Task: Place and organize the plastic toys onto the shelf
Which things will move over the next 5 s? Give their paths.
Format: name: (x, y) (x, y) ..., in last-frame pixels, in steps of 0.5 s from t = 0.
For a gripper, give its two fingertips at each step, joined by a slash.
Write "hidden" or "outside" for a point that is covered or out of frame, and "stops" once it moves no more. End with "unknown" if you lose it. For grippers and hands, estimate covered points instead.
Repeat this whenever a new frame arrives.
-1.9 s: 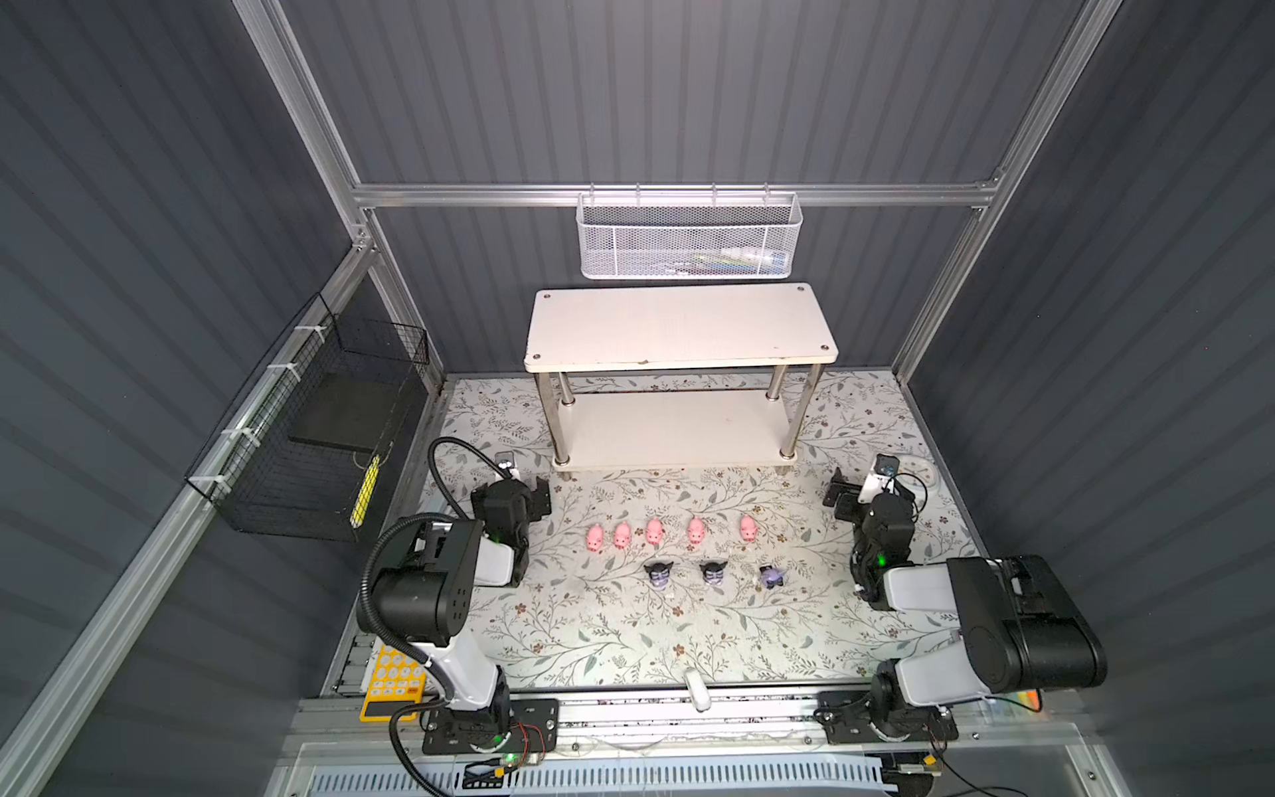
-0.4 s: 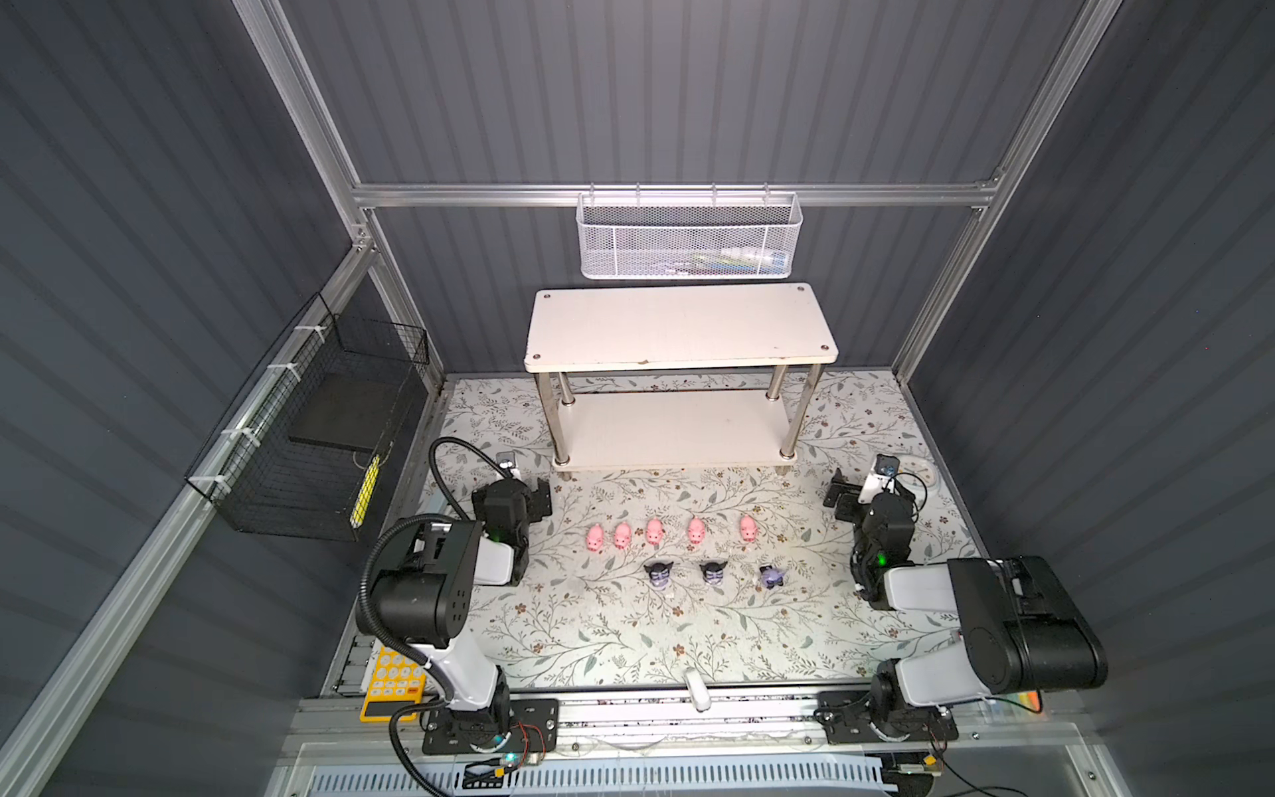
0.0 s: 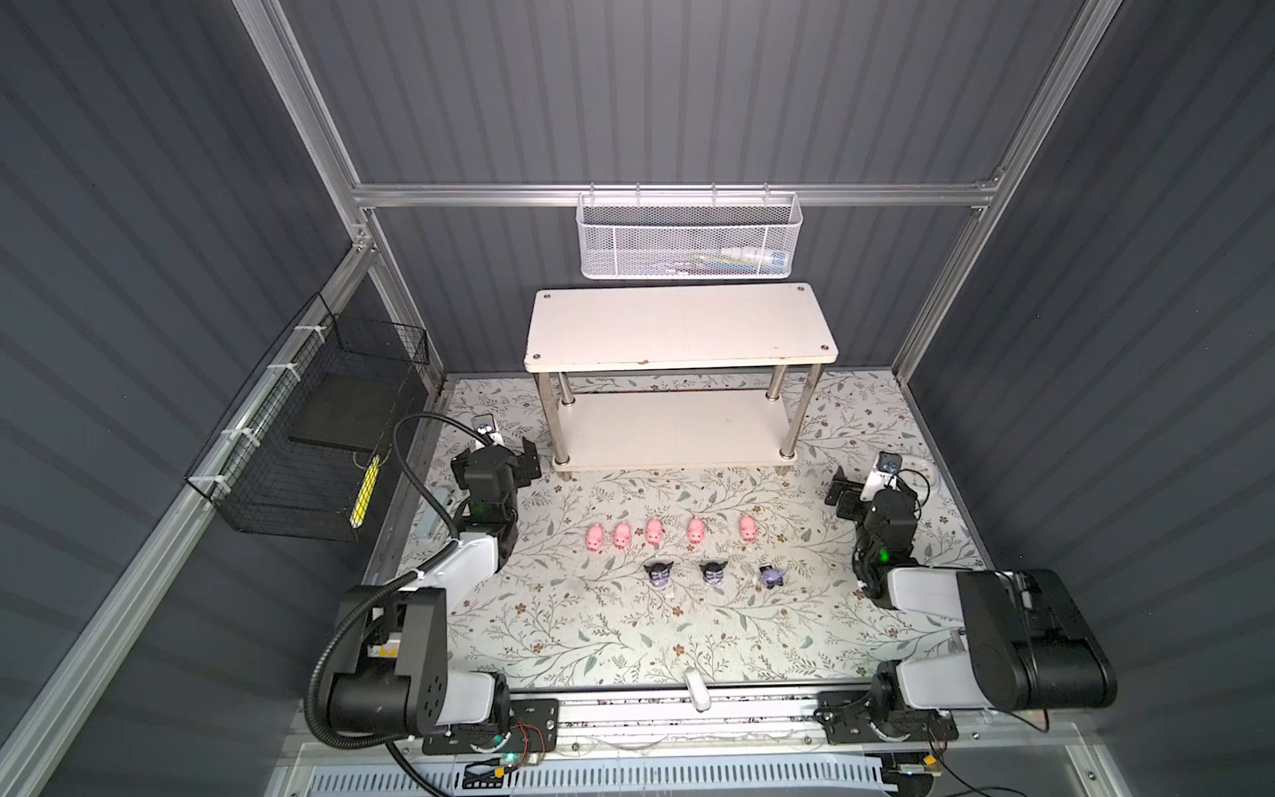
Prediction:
left gripper: (512, 442)/(530, 442) (514, 442)/(532, 438) (527, 463)/(544, 456) (533, 472)/(549, 464) stops
right gripper: (827, 498)/(839, 468) (823, 476)/(835, 440) (793, 545)/(793, 511) (774, 582)/(770, 548) (760, 602)/(756, 568) (758, 602)/(754, 570) (761, 598)/(757, 570) (763, 596)/(759, 571) (766, 582)/(764, 557) (758, 538)/(758, 514) (746, 496)/(747, 473)

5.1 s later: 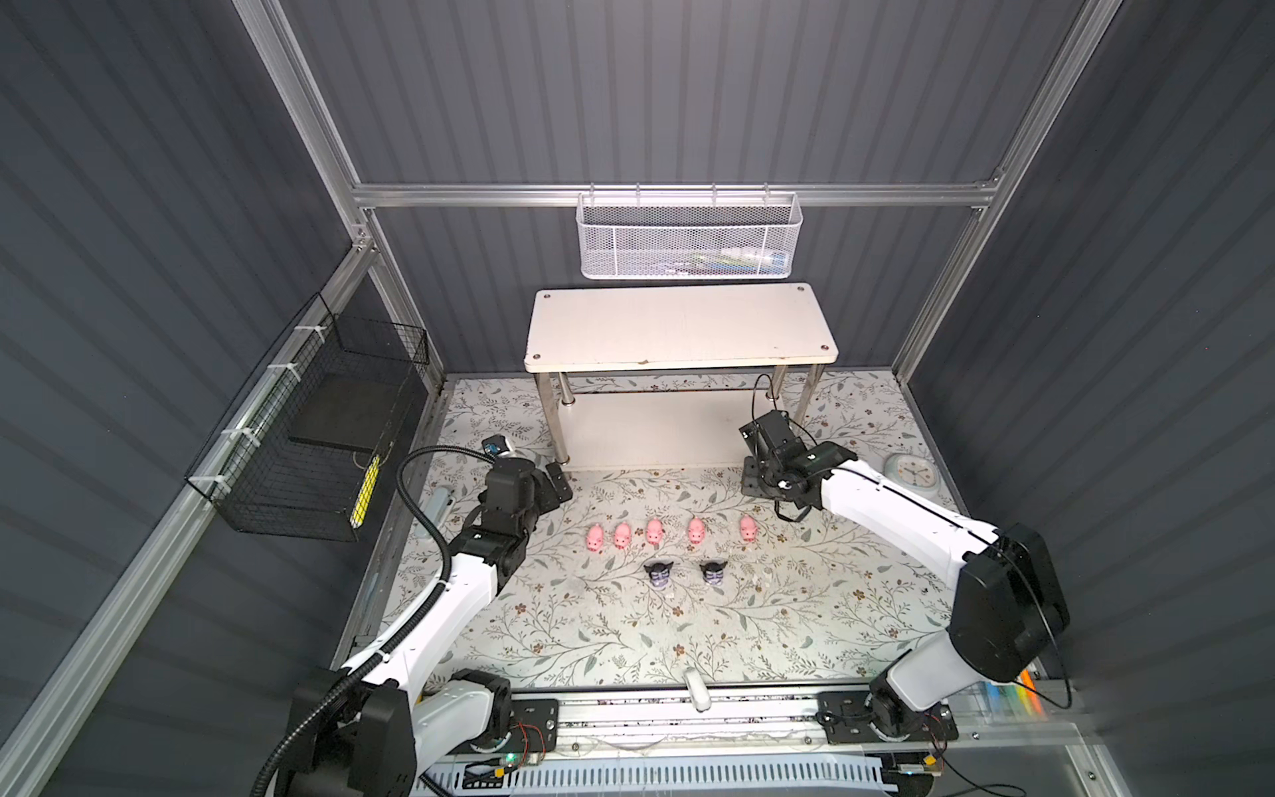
right gripper: (743, 488)/(745, 466) (731, 460)/(733, 438) (729, 458)/(731, 436) (728, 450)/(731, 428) (728, 444)/(732, 422) (728, 446)/(733, 422) (734, 450)/(740, 422) (734, 453)/(740, 424) (730, 449)/(735, 419) (723, 443)/(729, 412) (721, 445)/(727, 413)

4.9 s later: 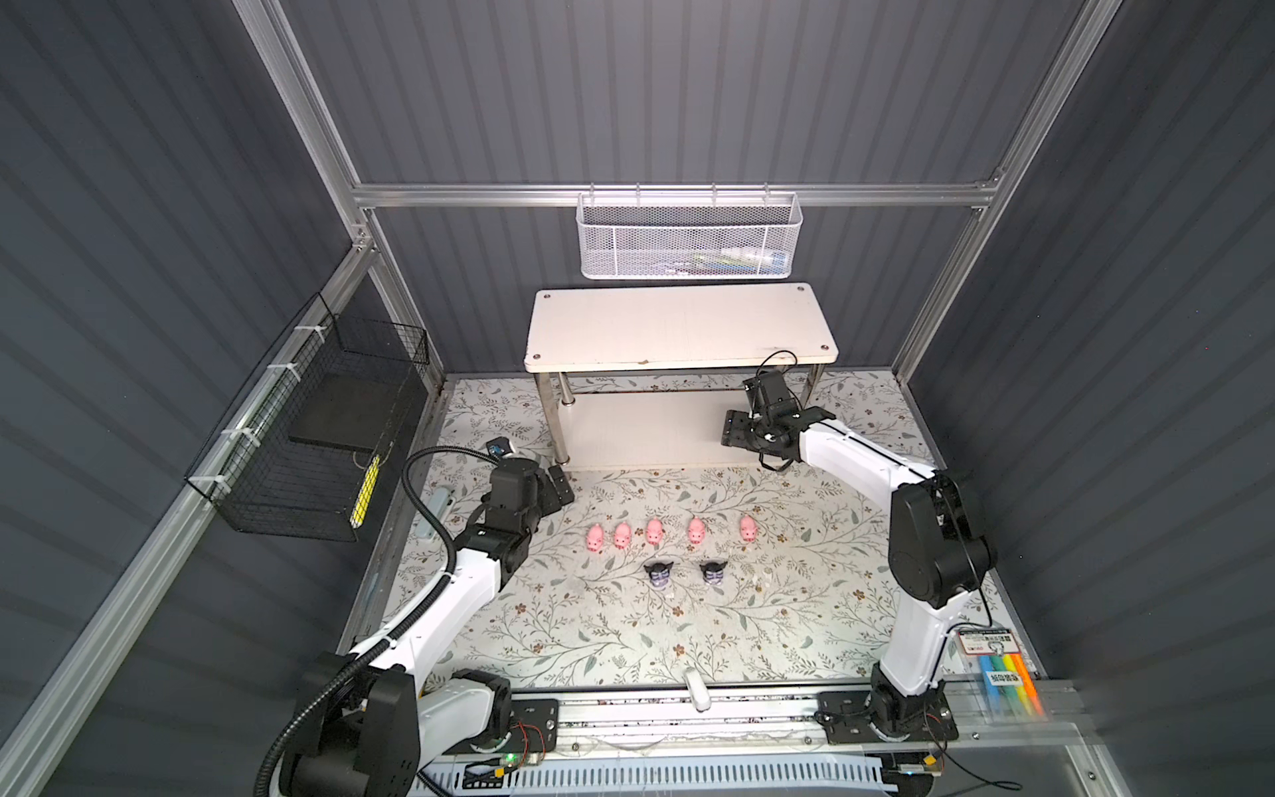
right gripper: (721, 444)/(727, 412) (721, 448)/(725, 416) (725, 450)/(728, 418) (728, 450)/(729, 421) (730, 449)/(731, 422) (732, 446)/(735, 422) (732, 442)/(737, 420) (732, 449)/(738, 423) (739, 445)/(745, 415) (745, 493)/(745, 461) (730, 583)/(719, 550)

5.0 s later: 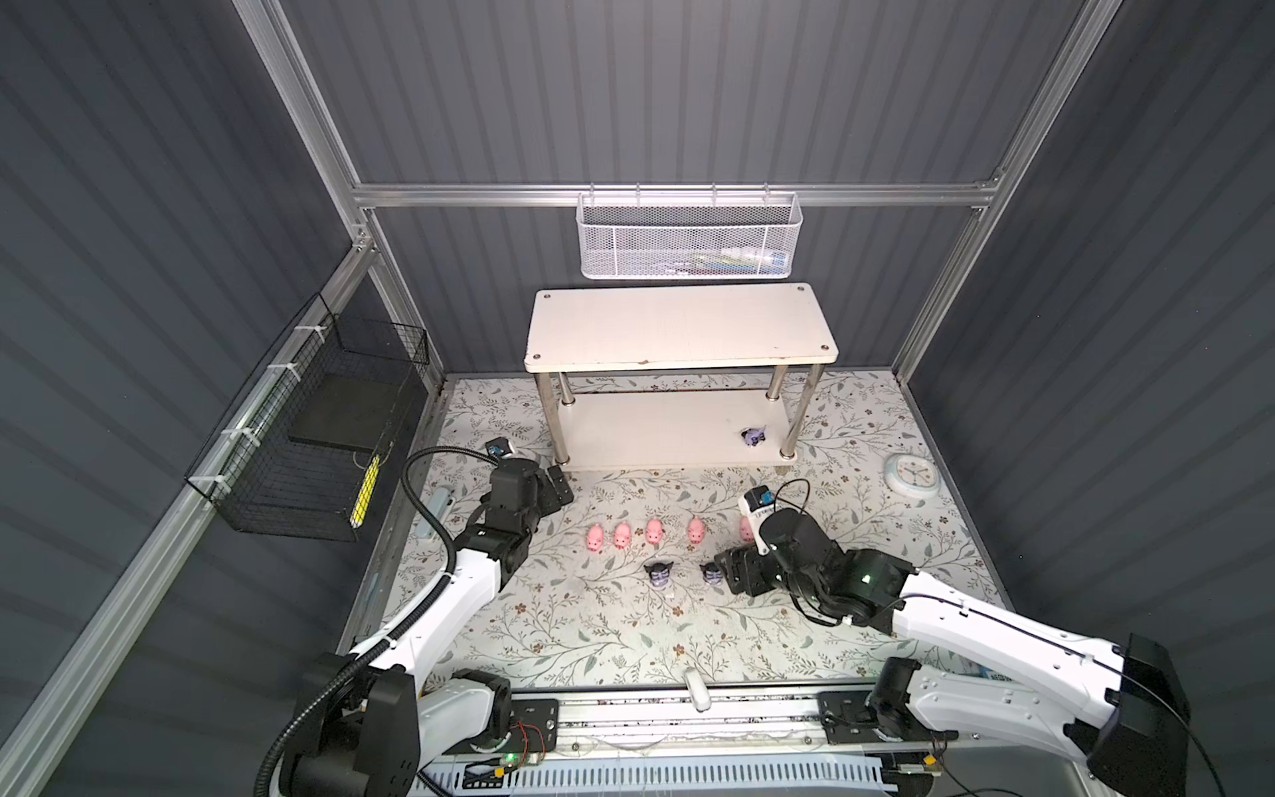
right gripper: (729, 590)/(717, 556) (717, 614)/(703, 579) (709, 613)/(695, 579) (704, 605)/(692, 572) (707, 602)/(697, 572) (709, 601)/(698, 570) (713, 598)/(701, 566) (715, 548)/(704, 513) (716, 495)/(710, 463) (695, 476)/(689, 446) (685, 467)/(680, 438)

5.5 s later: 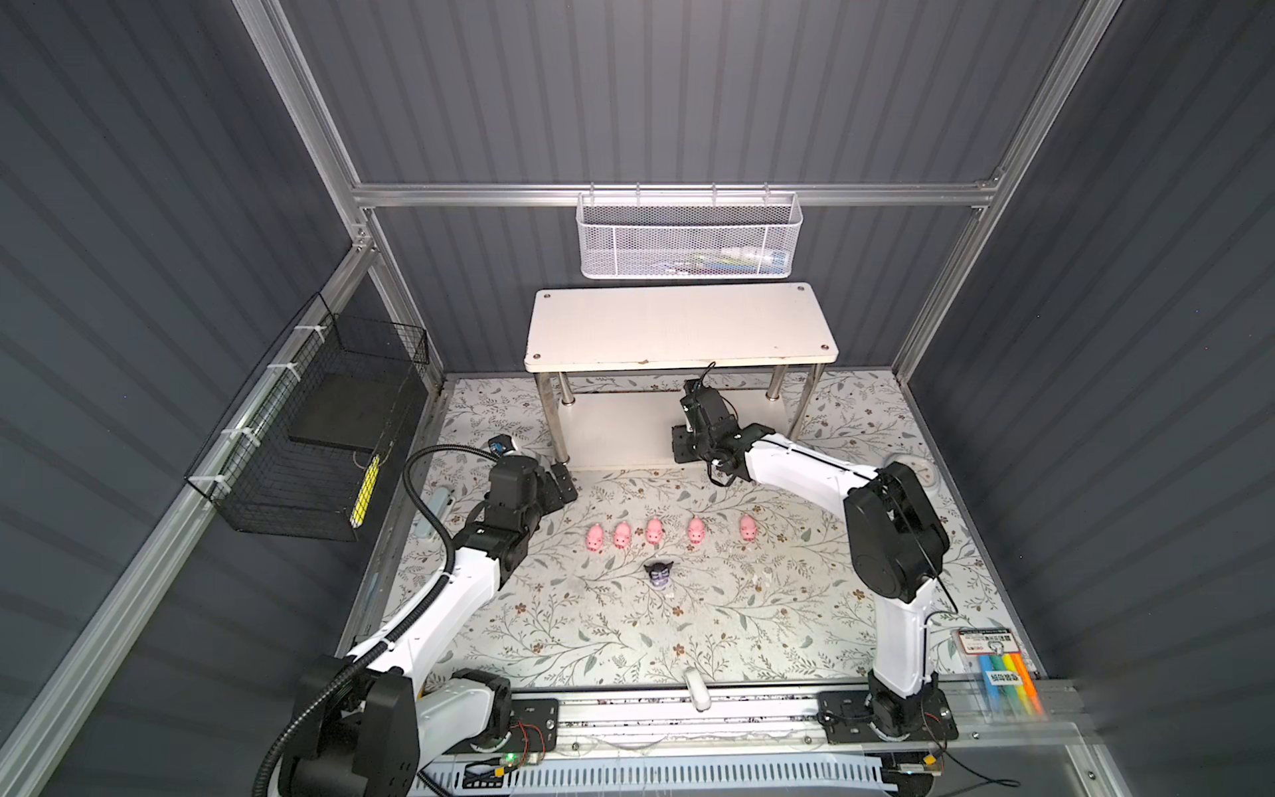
left gripper: (546, 470)/(564, 464) (546, 470)/(564, 464) (546, 470)/(564, 464) (546, 470)/(564, 464) (546, 470)/(564, 464) (546, 470)/(564, 464) (545, 470)/(563, 465) (572, 487)/(589, 484) (643, 551)/(660, 561) (685, 603)/(705, 623) (696, 599)/(721, 622)
right gripper: (675, 458)/(671, 430) (676, 456)/(672, 429) (677, 455)/(673, 427) (676, 456)/(673, 425) (675, 456)/(673, 424) (677, 458)/(673, 424) (690, 479)/(685, 446) (714, 510)/(707, 477) (749, 538)/(743, 501) (766, 553)/(760, 515) (771, 557)/(765, 519)

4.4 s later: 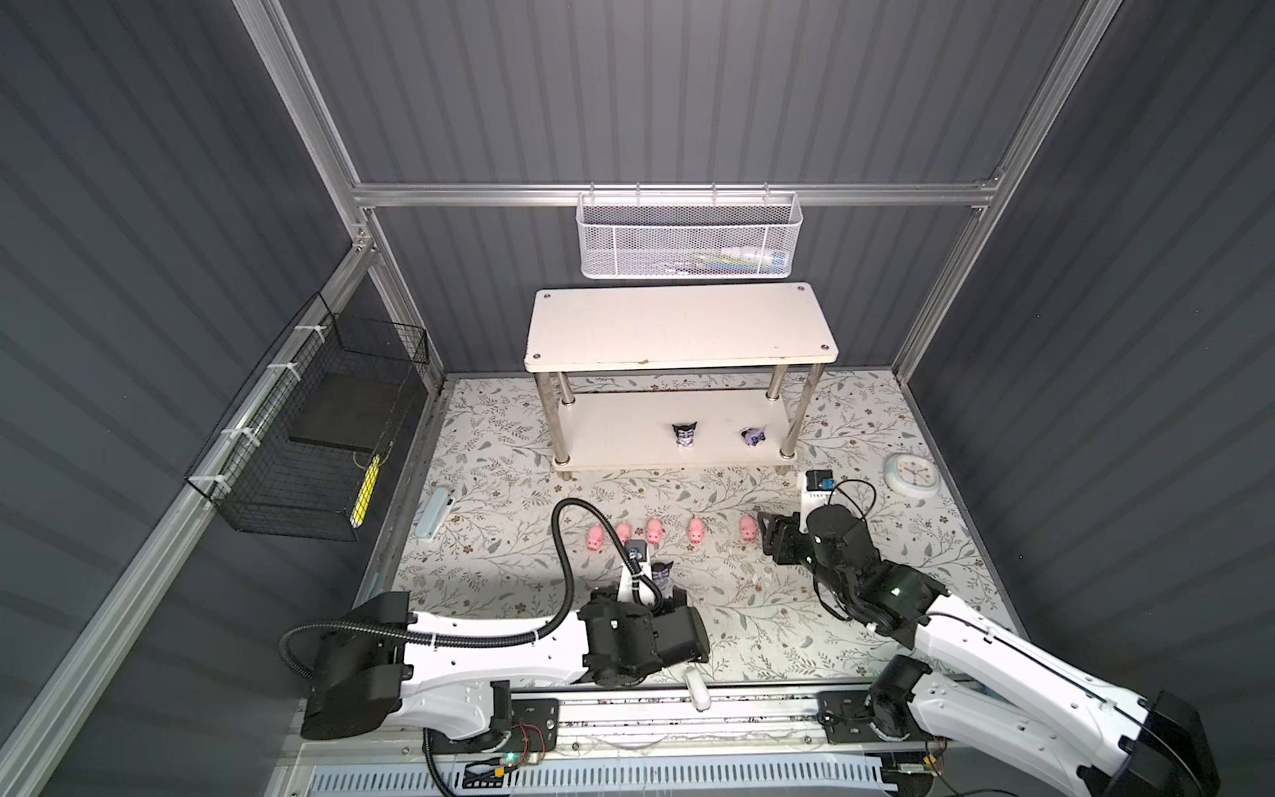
left gripper: (683, 604)/(701, 624) (694, 600)/(718, 622) (699, 592)/(726, 613) (697, 584)/(724, 602) (694, 581)/(723, 597) (693, 580)/(723, 596) (693, 580)/(723, 595) (692, 578)/(722, 591) (690, 575)/(718, 587) (687, 568)/(715, 578) (686, 566)/(715, 576)

